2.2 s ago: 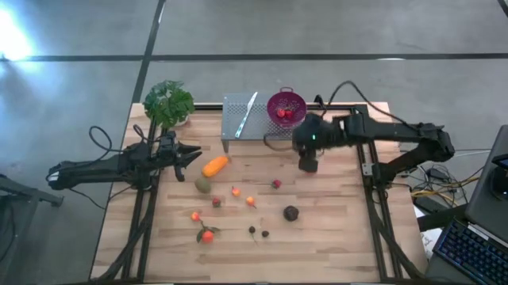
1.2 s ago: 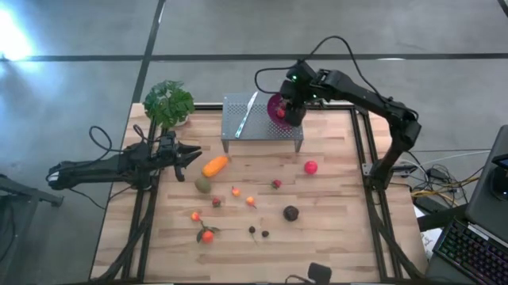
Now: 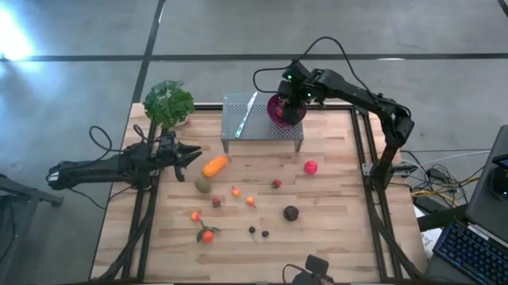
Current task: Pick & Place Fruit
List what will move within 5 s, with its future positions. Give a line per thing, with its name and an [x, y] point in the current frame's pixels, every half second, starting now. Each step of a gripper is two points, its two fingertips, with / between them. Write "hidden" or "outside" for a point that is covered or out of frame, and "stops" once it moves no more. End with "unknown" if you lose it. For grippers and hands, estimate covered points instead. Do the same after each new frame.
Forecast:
robot's left gripper: [203, 150]/[204, 154] [203, 150]/[204, 154] [203, 150]/[204, 154] [203, 150]/[204, 154] [203, 150]/[204, 154] [203, 150]/[204, 154] [203, 150]/[204, 154] [203, 150]/[204, 154] [203, 148]/[204, 153] [210, 160]/[208, 171] [203, 182]/[202, 193]
robot's right gripper: [283, 109]/[285, 103] [283, 111]/[286, 103] [284, 106]/[286, 100] [289, 108]/[290, 105] [296, 132]/[296, 132] [315, 149]/[315, 149] [319, 147]/[319, 147] [327, 152]/[327, 152] [333, 151]/[333, 151] stops

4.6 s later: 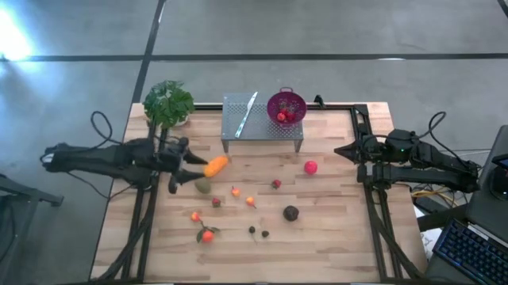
robot's left gripper: [212, 166]/[210, 178] [199, 184]/[199, 195] [192, 201]/[192, 211] [191, 210]/[190, 220] [191, 212]/[189, 222] [197, 212]/[195, 222] [198, 211]/[196, 221] [198, 211]/[196, 220] [198, 212]/[197, 220] [202, 214]/[200, 222] [228, 199]/[226, 207]

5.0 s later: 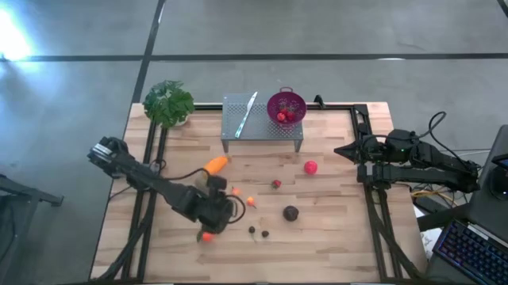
red-orange cherry: hidden [264, 154] [277, 124] [277, 99] [275, 93] [278, 97] [276, 101] [276, 106] [276, 110] stops
robot's left gripper: [228, 199]/[226, 207] [261, 154]/[263, 162] [279, 116]/[283, 125] [275, 90]/[279, 99] [276, 90]/[279, 97] [277, 91]/[280, 98] [274, 96]/[278, 103] [274, 98]/[277, 105] [274, 98]/[277, 106] [275, 93]/[278, 104] [277, 100]/[280, 111]

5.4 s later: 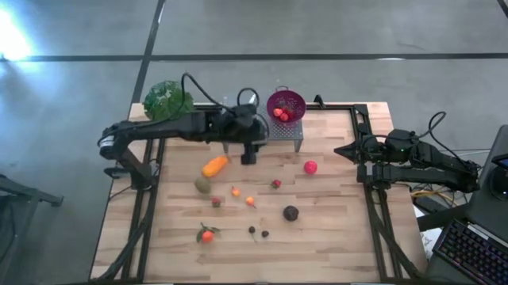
robot's left gripper: [266, 131]/[267, 143] [247, 158]/[246, 170] [236, 173]/[234, 184] [237, 182]/[235, 192] [238, 186]/[236, 196] stops

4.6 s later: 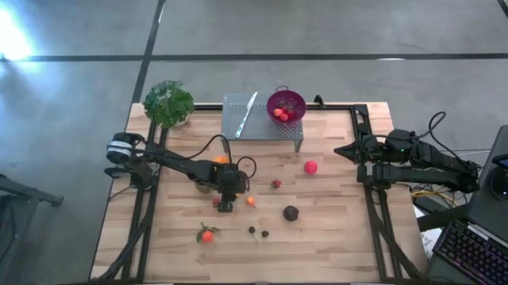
yellow-orange cherry: [236, 192] hidden hidden hidden hidden [278, 102] [279, 101] [279, 100] [279, 102] [278, 104] [274, 107]
robot's left gripper: [237, 191]/[237, 197] [238, 189]/[237, 196] [246, 188]/[245, 194] [260, 174]/[259, 181] [276, 141]/[276, 149] [280, 102]/[282, 110] [278, 93]/[281, 100] [280, 96]/[282, 103] [280, 97]/[282, 104] stops

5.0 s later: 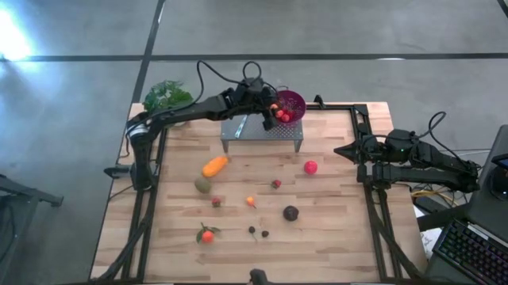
robot's left gripper: [279, 98]/[282, 107] [278, 107]/[280, 117] [271, 137]/[271, 148] [259, 176]/[256, 186] [254, 204]/[250, 214] [255, 222]/[250, 231] [255, 224]/[250, 233] [255, 226]/[250, 235] stops

